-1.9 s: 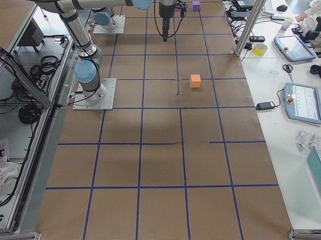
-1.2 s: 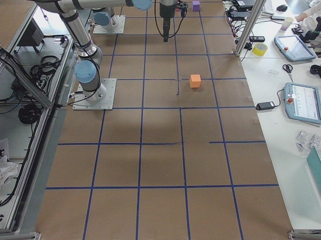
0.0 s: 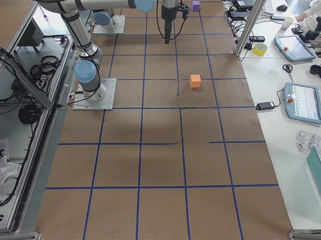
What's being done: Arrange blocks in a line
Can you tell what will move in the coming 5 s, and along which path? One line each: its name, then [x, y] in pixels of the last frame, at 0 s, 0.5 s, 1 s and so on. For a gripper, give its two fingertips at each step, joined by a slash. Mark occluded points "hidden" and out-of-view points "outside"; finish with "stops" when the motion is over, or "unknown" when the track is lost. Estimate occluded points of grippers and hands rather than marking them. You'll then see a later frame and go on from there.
orange block: [195, 81] [195, 81] [195, 81] [195, 81] [195, 80] [196, 79] [196, 78] [195, 67] [193, 56] [191, 46] [189, 47]
robot's right gripper: [167, 34]/[167, 43] [180, 44]/[180, 53] [192, 58]/[192, 67] [195, 71]/[195, 80] [195, 74]/[195, 84] [194, 76]/[195, 85] [195, 76]/[196, 82] [197, 59]/[197, 65] [194, 45]/[195, 50] [190, 44]/[191, 49] [188, 45]/[188, 50]

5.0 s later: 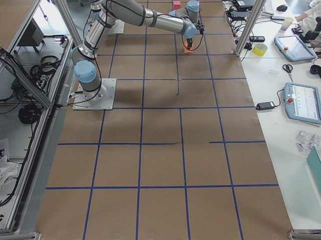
orange block: [189, 47] [189, 47] [189, 47] [189, 47] [189, 47] [189, 47] [189, 47] [189, 47] [189, 47] [189, 43] [190, 30]
robot's left gripper: outside outside outside [180, 6]/[182, 12] [189, 26]/[192, 32] [192, 40]/[194, 47] [192, 38]/[193, 46] [190, 40]/[191, 47] [189, 42]/[190, 49] [188, 42]/[189, 46] [191, 29]/[193, 33]
robot's right gripper: [188, 45]/[188, 50] [189, 41]/[190, 48] [189, 34]/[190, 42] [188, 30]/[189, 39] [176, 33]/[177, 42] [175, 34]/[176, 44] [172, 34]/[174, 44] [169, 31]/[170, 40] stops

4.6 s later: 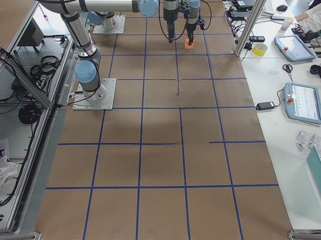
orange block: [189, 43] [190, 28] [191, 12] [191, 3] [190, 2] [188, 4] stops
robot's left gripper: [189, 41]/[190, 46] [192, 26]/[193, 30] [192, 10]/[194, 14] [191, 2]/[192, 5] [188, 0]/[189, 3] [187, 1]/[187, 4] [186, 4]/[187, 7] [186, 6]/[186, 8] [186, 6]/[187, 9] [186, 7]/[187, 10] [187, 1]/[187, 6]

